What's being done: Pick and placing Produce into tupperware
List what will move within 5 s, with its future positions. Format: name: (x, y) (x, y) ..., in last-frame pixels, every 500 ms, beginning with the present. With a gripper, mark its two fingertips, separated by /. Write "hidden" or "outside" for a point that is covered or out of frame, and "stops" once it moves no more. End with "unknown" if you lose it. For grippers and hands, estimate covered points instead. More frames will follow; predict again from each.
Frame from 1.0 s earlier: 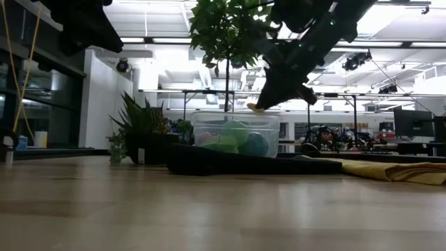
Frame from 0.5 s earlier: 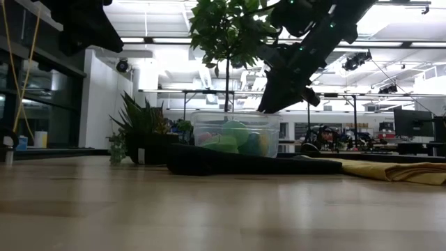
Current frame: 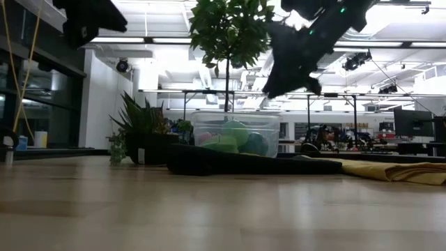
robot's left gripper: (125, 23)/(125, 19) outside outside outside outside outside outside outside (91, 8)/(87, 3) (89, 6)/(86, 0) outside
robot's right gripper: (262, 98)/(266, 102) (281, 4)/(281, 13) outside outside outside outside outside outside outside outside outside

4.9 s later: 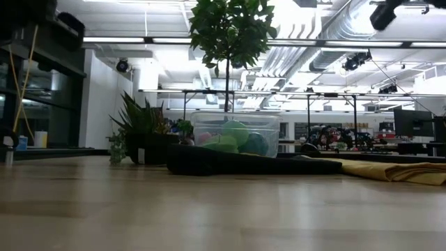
robot's left gripper: outside outside outside outside outside (67, 15)/(61, 10) stops
robot's right gripper: outside outside outside (345, 28)/(340, 36) (341, 62)/(337, 69) (341, 83)/(338, 89) stops

